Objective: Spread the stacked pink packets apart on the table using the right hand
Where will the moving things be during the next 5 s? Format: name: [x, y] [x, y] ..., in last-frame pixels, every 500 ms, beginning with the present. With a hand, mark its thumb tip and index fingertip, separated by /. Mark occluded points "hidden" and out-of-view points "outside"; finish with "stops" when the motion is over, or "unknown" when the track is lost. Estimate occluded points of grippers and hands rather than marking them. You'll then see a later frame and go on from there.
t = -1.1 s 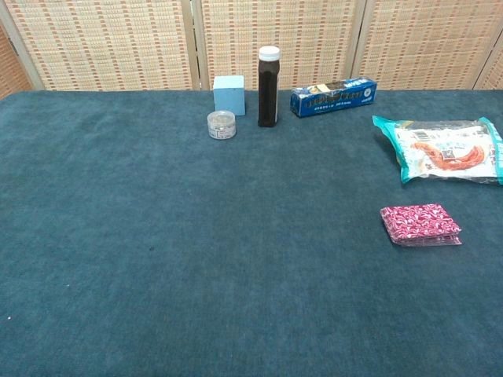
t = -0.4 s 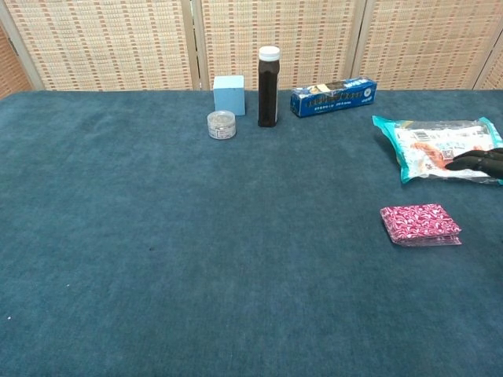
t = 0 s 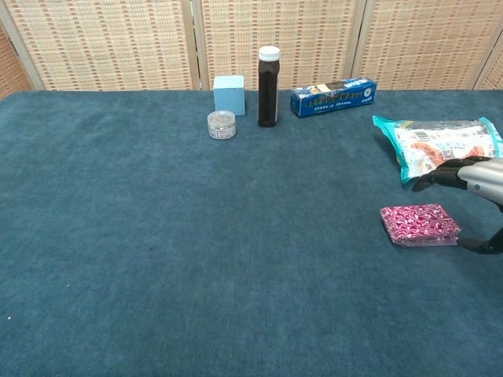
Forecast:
pink patterned packet: [420, 222] [420, 222] [420, 222] [418, 223] [413, 216] [388, 199] [332, 213] [321, 227] stops
right hand: [458, 242]/[413, 189] [436, 243]/[397, 199] [429, 242]/[398, 207] [427, 239]/[401, 208] [420, 233]/[397, 200] [394, 217]/[371, 184] [341, 231]/[315, 191] [361, 239]/[319, 179] [424, 242]/[373, 181] [440, 247]/[393, 194] [433, 248]/[393, 203]

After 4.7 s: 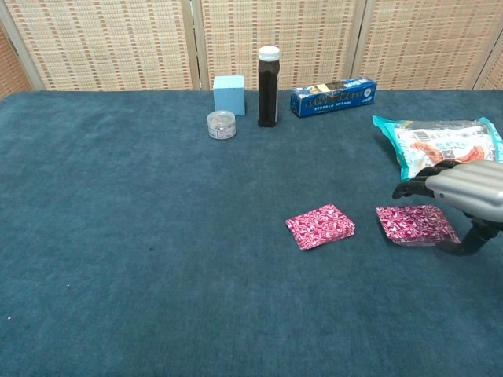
pink patterned packet: [416, 224] [416, 224] [418, 226] [416, 226] [415, 225] [415, 222] [408, 223] [384, 267] [374, 285] stops
right hand: [436, 245]/[394, 197] [431, 250]/[392, 208] [427, 247]/[395, 212] [423, 245]/[395, 211] [422, 244]/[395, 210] [421, 241]/[395, 207] [416, 243]/[386, 205] [396, 289]/[352, 239] [401, 295]/[342, 223] [438, 258]/[383, 179] outside

